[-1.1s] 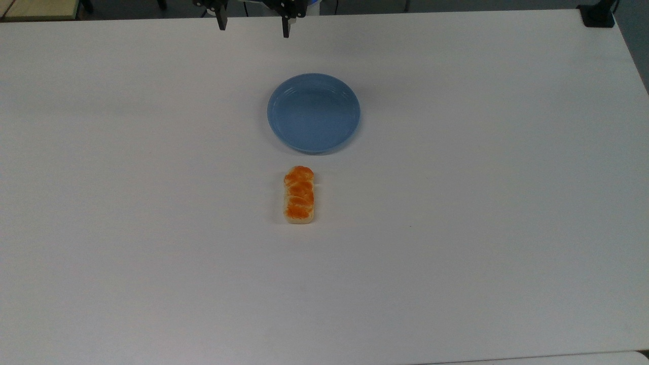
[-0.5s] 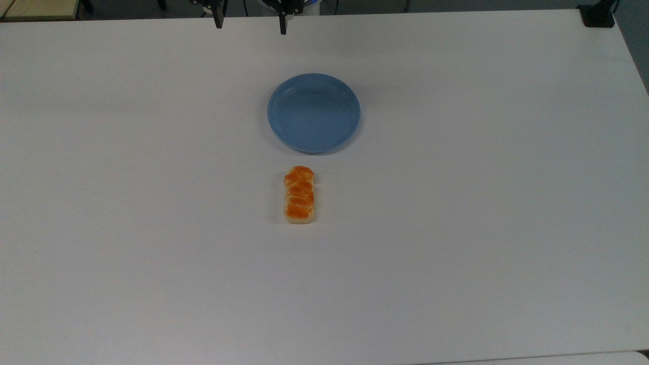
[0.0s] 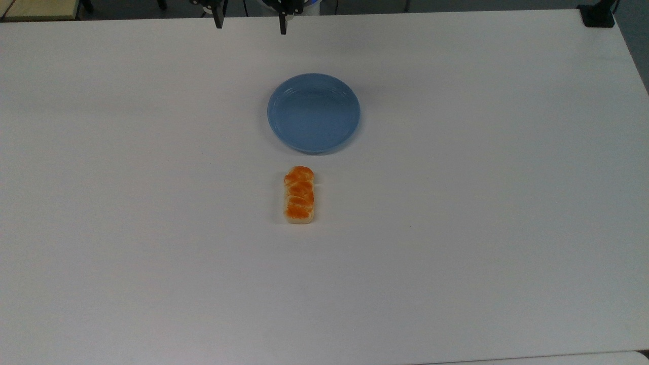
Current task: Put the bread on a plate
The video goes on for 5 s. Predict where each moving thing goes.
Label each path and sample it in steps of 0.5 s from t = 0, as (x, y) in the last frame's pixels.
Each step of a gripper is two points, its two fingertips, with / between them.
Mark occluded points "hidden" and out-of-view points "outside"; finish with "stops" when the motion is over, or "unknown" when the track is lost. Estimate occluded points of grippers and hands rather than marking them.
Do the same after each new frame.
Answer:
golden bread roll: (299, 195) (299, 195) (299, 195) (299, 195) (299, 195) (299, 195) (299, 196) (300, 190) (299, 135) (313, 104) (314, 110)
black two-finger gripper: (219, 27)/(283, 34) (222, 57)/(284, 63) (239, 118)/(297, 122) (261, 166)/(314, 168) (273, 192)/(320, 192) (276, 202)/(317, 203) (282, 207)/(315, 209) (286, 198)/(311, 200) (285, 140)/(310, 144) (300, 109)/(323, 113) (295, 114)/(330, 118)

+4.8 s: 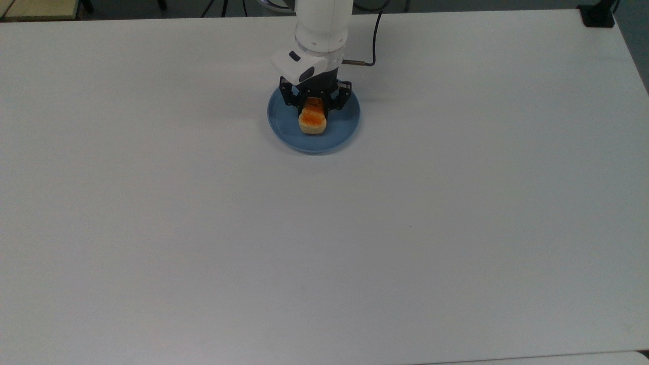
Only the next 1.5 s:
black two-finger gripper: (300, 115)/(327, 118) (288, 112)/(335, 117) (272, 73)/(329, 83) (233, 31)/(296, 42)

